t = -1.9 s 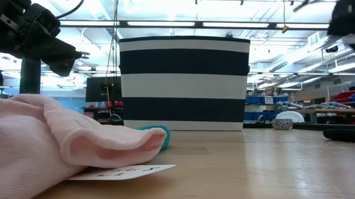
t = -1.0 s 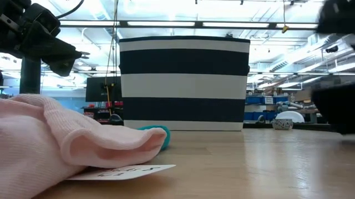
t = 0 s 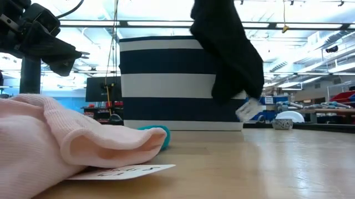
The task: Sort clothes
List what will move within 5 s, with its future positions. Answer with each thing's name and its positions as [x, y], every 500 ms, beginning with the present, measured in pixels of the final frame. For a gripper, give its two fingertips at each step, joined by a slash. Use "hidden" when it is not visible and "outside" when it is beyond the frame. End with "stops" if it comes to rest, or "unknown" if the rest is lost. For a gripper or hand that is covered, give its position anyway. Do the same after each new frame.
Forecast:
black sock: [230, 51] [197, 12] hidden hidden hidden hidden hidden hidden hidden hidden hidden
robot's left gripper: [80, 55]/[74, 50] [80, 55]/[74, 50] [80, 55]/[74, 50] [80, 55]/[74, 50] [80, 55]/[74, 50] [80, 55]/[74, 50] [80, 55]/[74, 50] [80, 53]/[75, 48] [84, 33]/[79, 26] [73, 29]/[66, 21] [26, 55]/[17, 43]
robot's right gripper: outside outside [197, 11]/[197, 11] [197, 75]/[197, 75] [188, 71]/[193, 75] [191, 41]/[198, 47] [192, 3]/[198, 11] outside [208, 40]/[215, 47] [212, 86]/[218, 94] [215, 87]/[221, 95]

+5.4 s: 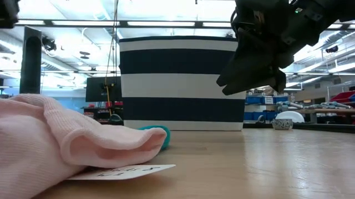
white sock: hidden hidden hidden hidden [12, 77] [61, 35] [106, 32] [150, 28] hidden hidden hidden
robot's left gripper: outside outside outside outside outside outside outside outside [167, 42]/[167, 42] [169, 88]/[169, 88] [171, 94]/[173, 93]
robot's right gripper: [219, 84]/[224, 93] [216, 72]/[221, 83] [215, 71]/[220, 82] [212, 65]/[216, 76] [210, 66]/[214, 77] [211, 68]/[215, 78] [211, 68]/[215, 78] [211, 70]/[215, 79] [212, 72]/[215, 80] [213, 74]/[216, 82] [214, 75]/[217, 83]

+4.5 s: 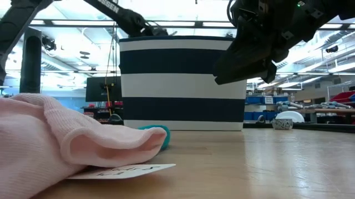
pink sock: [62, 145] [62, 145] [62, 145] [62, 145] [62, 145] [62, 145] [62, 145] [63, 146] [80, 138] [114, 97] [141, 54]
teal sock: [105, 139] [105, 139] [105, 139] [105, 139] [105, 139] [105, 139] [105, 139] [108, 142] [104, 142] [94, 138] [95, 137]
robot's left gripper: [169, 88]/[169, 88] [171, 94]/[173, 93] [170, 80]/[173, 77] [161, 35]/[163, 32] [140, 16]/[141, 11] [116, 26]/[112, 17] [95, 59]/[87, 50] [70, 112]/[57, 105] [84, 147]/[83, 147] [109, 61]/[109, 61] [146, 7]/[146, 7]
robot's right gripper: [213, 74]/[216, 82] [214, 75]/[217, 83] [215, 77]/[218, 84] [215, 77]/[219, 85] [215, 77]/[218, 85] [214, 76]/[218, 84] [213, 75]/[217, 83] [210, 70]/[214, 79] stops

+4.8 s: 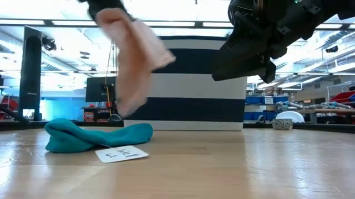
pink sock: [135, 57] [150, 48] [166, 39] [175, 33] hidden hidden hidden hidden hidden hidden hidden
teal sock: [95, 137] [95, 137] [95, 137] [95, 137] [95, 137] [95, 137] [95, 137] [97, 136] [98, 136] [111, 124] [147, 77]
robot's left gripper: [131, 24]/[131, 24] outside [167, 0]/[167, 0] [179, 44]/[180, 43] [182, 62]/[185, 60] [168, 26]/[170, 22] [142, 28]/[143, 21] [122, 71]/[123, 64] [128, 115]/[130, 112] [134, 138]/[135, 138] [162, 51]/[162, 51]

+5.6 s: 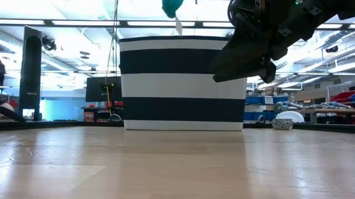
teal sock: [172, 2] [156, 33] hidden hidden hidden hidden hidden hidden hidden hidden hidden
robot's left gripper: outside [163, 20]/[163, 20] [160, 65]/[160, 65] [161, 60]/[164, 59] [155, 43]/[159, 40] [139, 21]/[140, 17] outside [101, 10]/outside [101, 46]/[92, 38] [99, 69]/[92, 65] [101, 73]/[95, 69]
robot's right gripper: [211, 71]/[215, 80] [212, 73]/[216, 81] [213, 75]/[217, 83] [214, 77]/[218, 84] [215, 77]/[218, 85] [215, 78]/[218, 84] [217, 80]/[217, 84] [218, 82]/[216, 83] [218, 81]/[217, 83] stops

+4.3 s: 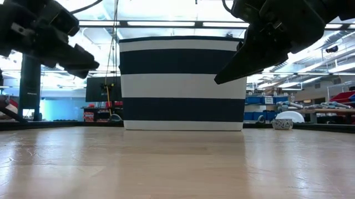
robot's left gripper: [97, 64]/[88, 59] [99, 78]/[93, 74] [99, 64]/[93, 60] [93, 43]/[87, 38] [88, 30]/[82, 25] [87, 37]/[80, 31] [86, 46]/[78, 41] stops
robot's right gripper: [217, 80]/[216, 82] [217, 79]/[216, 81] [217, 79]/[216, 81] [217, 79]/[216, 81] [217, 79]/[216, 82] [217, 79]/[216, 81] [216, 77]/[215, 80] [218, 81]/[219, 82] [243, 72]/[242, 76] [260, 53]/[257, 60] [268, 66]/[266, 72]

